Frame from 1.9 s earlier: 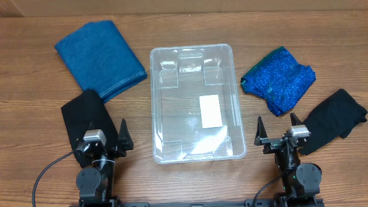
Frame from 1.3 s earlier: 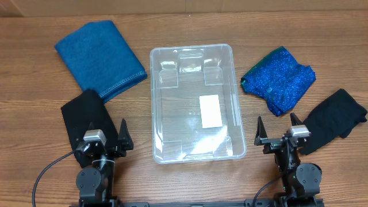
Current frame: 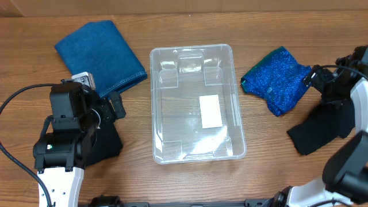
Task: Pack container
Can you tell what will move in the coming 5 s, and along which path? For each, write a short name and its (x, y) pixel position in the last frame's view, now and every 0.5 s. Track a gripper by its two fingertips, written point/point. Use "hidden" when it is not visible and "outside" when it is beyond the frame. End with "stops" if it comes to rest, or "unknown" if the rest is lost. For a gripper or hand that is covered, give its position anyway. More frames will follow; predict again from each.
blue sequined cloth: (278, 81) (276, 81) (273, 76) (222, 67) (201, 78) (191, 92) (189, 95) stops
small black cloth: (315, 131) (315, 131) (315, 131) (315, 131) (315, 131) (315, 131) (315, 131) (315, 131) (315, 131) (268, 105) (221, 80)
robot's right gripper: (303, 81)/(326, 96) (284, 82)/(300, 96) (285, 86)/(286, 86) (245, 53)/(246, 53) (191, 84)/(192, 83) (181, 91)/(197, 78) (226, 37)/(260, 30) (334, 99)/(353, 124) (320, 123)/(334, 148) (312, 134)/(313, 136) (243, 72)/(245, 71)

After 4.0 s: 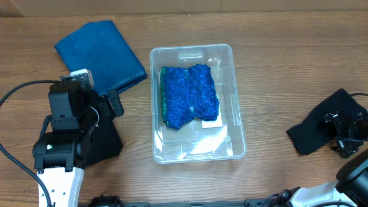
small black cloth: (315, 131) (268, 105) (221, 80) (206, 75) (211, 83) (212, 84) stops
small black cloth: (338, 113) (338, 113) (338, 113) (338, 113) (338, 113) (338, 113) (338, 113) (338, 113) (338, 113) (331, 110) (314, 67)
robot's right gripper: (320, 123)/(334, 148) (312, 134)/(313, 136) (243, 72)/(245, 71) (207, 87)/(208, 87) (203, 69)/(230, 63) (207, 79)/(207, 79) (236, 37)/(255, 37) (364, 103)/outside (341, 115)/(355, 138) (330, 114)/(333, 120) (312, 68)/(315, 70)

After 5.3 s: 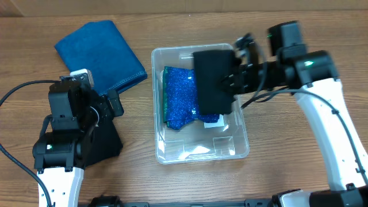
small black cloth: (215, 82) (201, 107) (187, 132) (183, 141) stops
large folded black cloth: (91, 128) (91, 128) (91, 128) (91, 128) (91, 128) (91, 128) (91, 114) (116, 86) (188, 87) (212, 114) (213, 125)
robot's left gripper: (84, 102)/(116, 93) (84, 102)/(116, 93) (84, 102)/(116, 93) (84, 102)/(116, 94) (35, 152)/(54, 124) (65, 151)/(79, 129) (92, 132)/(92, 132) (99, 80)/(100, 79) (192, 87)/(193, 87) (214, 117)/(216, 117) (178, 130)/(198, 122)
robot's right gripper: (222, 83)/(225, 82) (180, 141)/(183, 140) (183, 150)/(193, 147) (187, 111)/(211, 101) (274, 64)/(306, 72) (272, 66)/(304, 74) (272, 65)/(304, 73) (273, 66)/(306, 74) (320, 72)/(351, 90) stops

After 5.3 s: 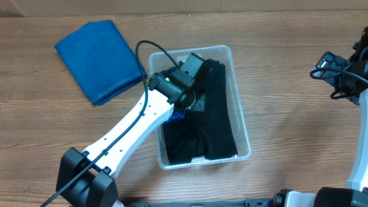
small black cloth: (183, 141) (183, 141) (182, 141) (178, 141) (175, 140) stops
large folded black cloth: (212, 126) (212, 126) (211, 126) (206, 127) (202, 128) stops
folded blue denim: (100, 61) (100, 61) (100, 61) (100, 61) (100, 61) (100, 61) (100, 61) (111, 54) (150, 60) (200, 95) (194, 103)
robot's left gripper: (194, 103)/(194, 102) (209, 123)/(209, 123) (197, 144)/(197, 144) (119, 67)/(131, 65) (109, 74)/(122, 69) (38, 89)/(56, 65) (81, 78)/(91, 61) (92, 64)/(92, 63) (174, 68)/(176, 68) (198, 92)/(200, 92) (168, 109)/(185, 104)
robot's right gripper: (318, 72)/(349, 89) (318, 72)/(349, 89) (317, 72)/(348, 89) (261, 133)/(277, 140) (256, 120)/(274, 127) (287, 82)/(312, 94) stops

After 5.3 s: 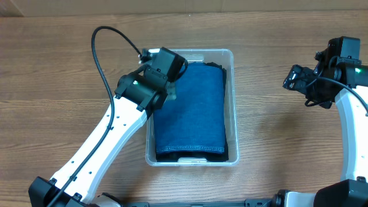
robot's left gripper: (150, 88)/(160, 87) (172, 84)/(188, 86) (76, 49)/(111, 36) (57, 102)/(93, 86) (65, 164)/(98, 146) (65, 164)/(98, 146) (65, 164)/(98, 146) (65, 164)/(98, 146) (62, 145)/(96, 131) (86, 124)/(118, 120) (90, 123)/(122, 121)
robot's right gripper: (286, 84)/(313, 95) (286, 84)/(313, 95) (259, 41)/(291, 40) (280, 69)/(316, 69) (272, 136)/(305, 138) (270, 126)/(302, 124) (265, 118)/(297, 114) stops

